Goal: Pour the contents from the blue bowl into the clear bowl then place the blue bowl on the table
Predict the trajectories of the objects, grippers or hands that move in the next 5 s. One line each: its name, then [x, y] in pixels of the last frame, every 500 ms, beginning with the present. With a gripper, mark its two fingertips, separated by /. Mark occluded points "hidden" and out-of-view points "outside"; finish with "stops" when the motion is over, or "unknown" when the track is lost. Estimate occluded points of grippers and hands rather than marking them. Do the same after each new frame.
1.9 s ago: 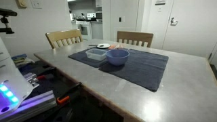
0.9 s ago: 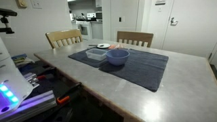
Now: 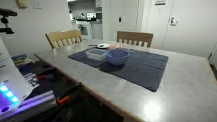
gripper: outside outside [81, 6]/[72, 6] [83, 12]/[74, 11] [90, 15]/[82, 13] [106, 27]/[98, 23] [114, 41]/[106, 36] [117, 49]/[110, 43] [118, 51]/[112, 45] [122, 55]/[114, 49] [128, 59]/[118, 53]

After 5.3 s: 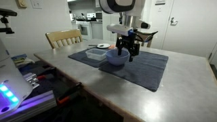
blue bowl: [118, 57] [118, 57] [118, 57] [118, 57] [117, 57] [117, 56] [117, 55] [117, 51] [114, 47] [112, 44] [111, 42]
gripper: [130, 61]/[119, 56] [134, 66]/[122, 60] [131, 66]/[120, 60] [127, 65]/[122, 63] [125, 62]/[124, 62] [124, 62]/[124, 61] [124, 60]/[124, 60] [126, 55]/[125, 54] [122, 50]/[122, 50] [119, 47]/[118, 47] [117, 44]/[116, 44]

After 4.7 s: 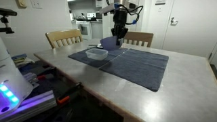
blue bowl: [112, 43] [111, 42] [109, 41] [107, 41] [106, 41] [105, 41] [103, 43] [100, 42] [98, 42] [96, 40] [95, 40]
gripper: [117, 46]/[117, 46] [117, 44]/[116, 44] [115, 43]/[115, 43] [111, 42]/[110, 42] [109, 41]/[109, 41] [110, 40]/[110, 40] [106, 42]/[105, 42] [104, 41]/[104, 42] [101, 39]/[101, 40] [98, 36]/[98, 37] [96, 35]/[96, 36]

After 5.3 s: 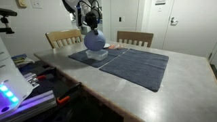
blue bowl: [95, 40] [98, 38] [102, 36] [105, 34] [101, 36] [97, 37] [95, 38] [94, 38] [94, 38] [96, 37] [97, 37]
gripper: [96, 35]/[96, 36] [98, 33]/[98, 34] [103, 28]/[103, 29] [107, 26]/[107, 27] [105, 25]/[105, 26] [98, 27]/[97, 28] [97, 29]/[97, 30] [95, 29]/[95, 30] [95, 28]/[95, 29] [96, 27]/[96, 28] [97, 26]/[97, 27]

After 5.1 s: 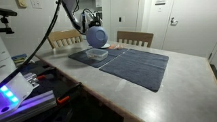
blue bowl: [97, 37] [98, 36] [99, 34] [100, 32] [104, 36] [110, 42] [111, 42] [118, 46] [123, 51] stops
gripper: [98, 26]/[97, 27] [98, 25]/[98, 26] [99, 24]/[99, 25] [101, 22]/[101, 23] [105, 30]/[105, 31] [112, 40]/[112, 41] [112, 40]/[111, 40] [119, 46]/[118, 46] [122, 53]/[122, 53] [121, 54]/[121, 53] [120, 55]/[120, 55]

